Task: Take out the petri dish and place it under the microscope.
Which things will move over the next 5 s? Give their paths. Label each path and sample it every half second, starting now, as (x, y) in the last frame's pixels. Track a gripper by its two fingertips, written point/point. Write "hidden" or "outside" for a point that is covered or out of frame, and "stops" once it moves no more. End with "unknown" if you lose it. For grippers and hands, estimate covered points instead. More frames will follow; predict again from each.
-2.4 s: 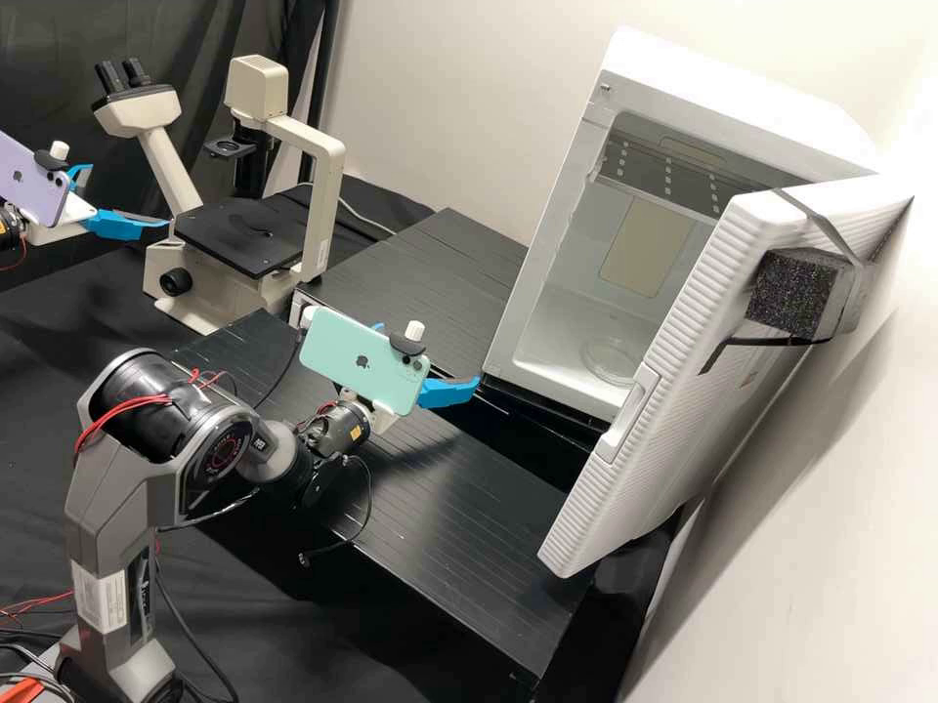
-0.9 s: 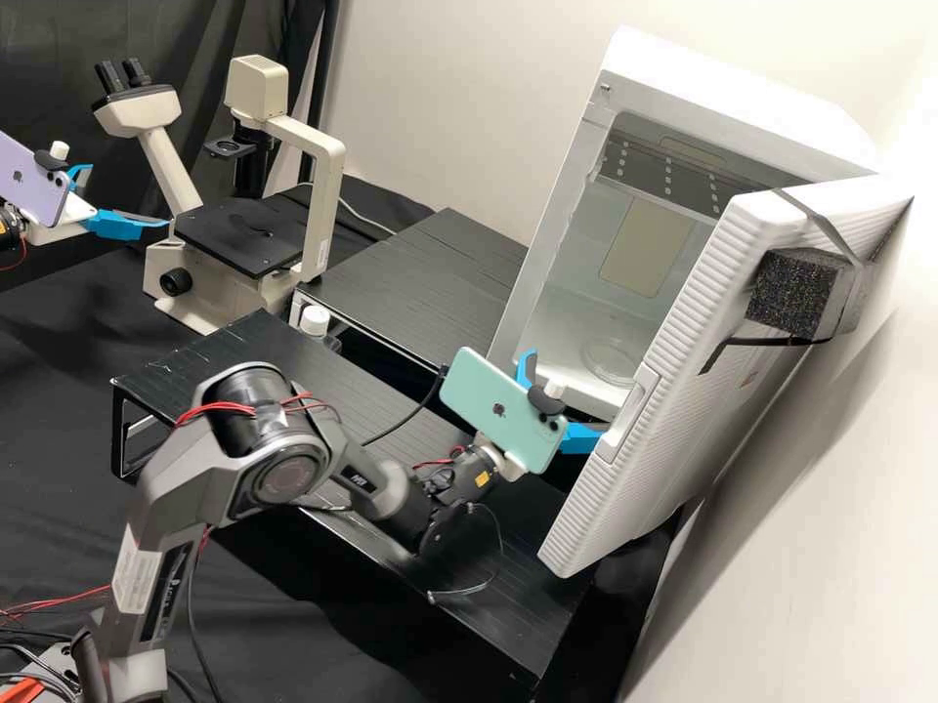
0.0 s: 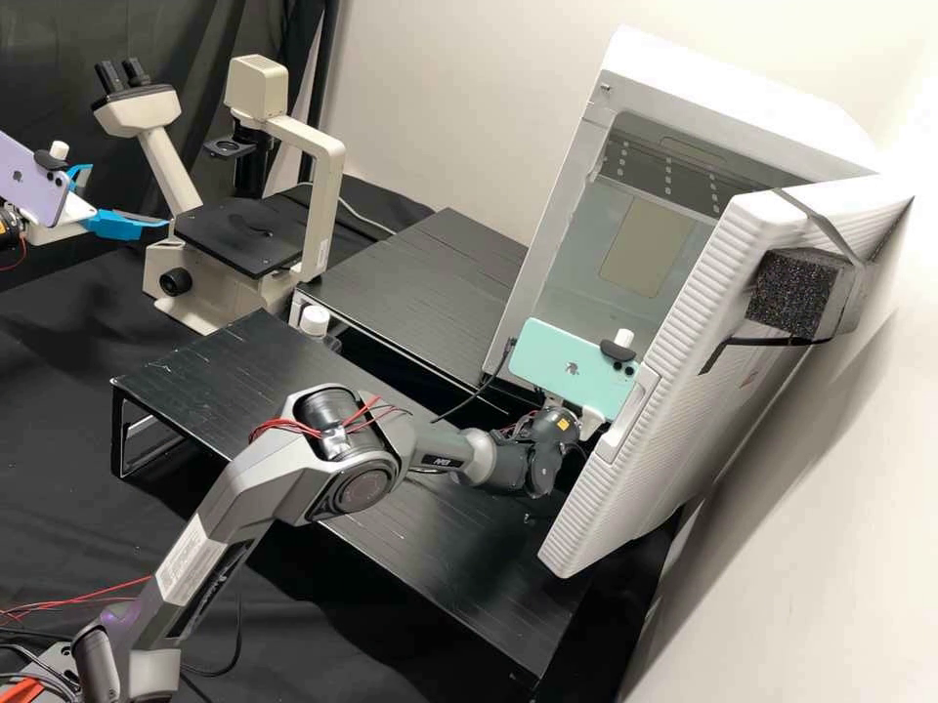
clear petri dish: (613, 362) hidden hidden hidden hidden hidden hidden hidden (613, 362) (604, 362) (569, 384)
robot's right gripper: (668, 399)/(567, 346) (687, 406)/(588, 349) (694, 411)/(598, 345) (677, 385)/(580, 326) (663, 392)/(571, 334) (650, 375)/(591, 339) (649, 375)/(590, 339) (645, 373)/(586, 339) (643, 377)/(585, 342) (638, 381)/(578, 344) (602, 407)/(540, 363)

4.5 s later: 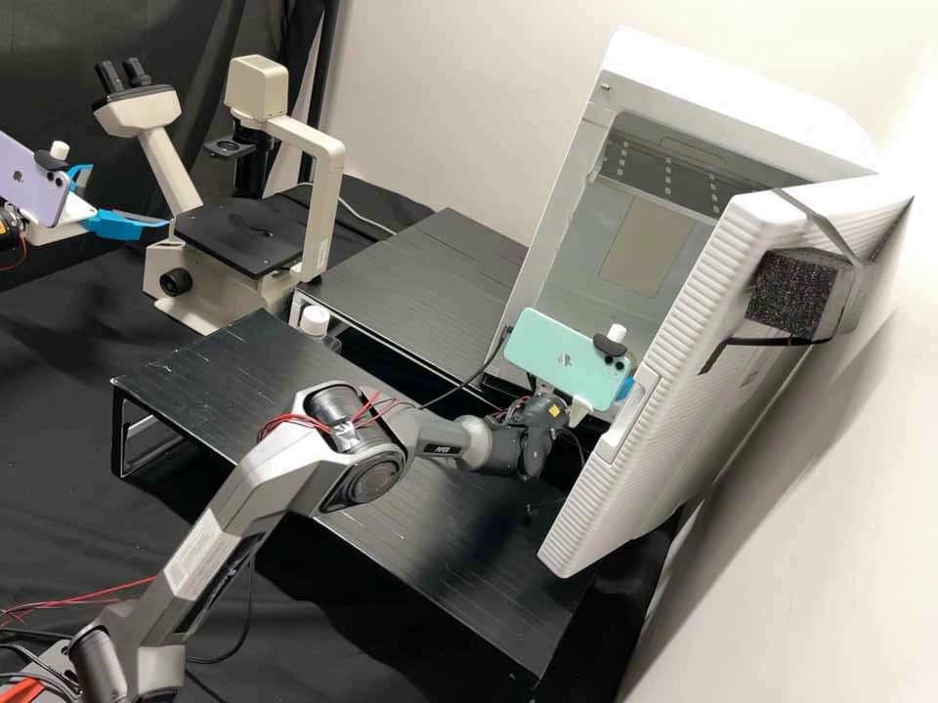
clear petri dish: (604, 362) (569, 384) (437, 365) (327, 305) (285, 269) (254, 241) (239, 231) (241, 225) (247, 221) (253, 219) (255, 218)
robot's right gripper: (638, 381)/(578, 344) (602, 407)/(540, 363) (463, 379)/(398, 343) (356, 305)/(283, 286) (331, 278)/(262, 261) (305, 235)/(235, 221) (284, 241)/(217, 233) (279, 231)/(215, 222) (286, 240)/(224, 227) (303, 245)/(206, 224) (305, 246)/(208, 228)

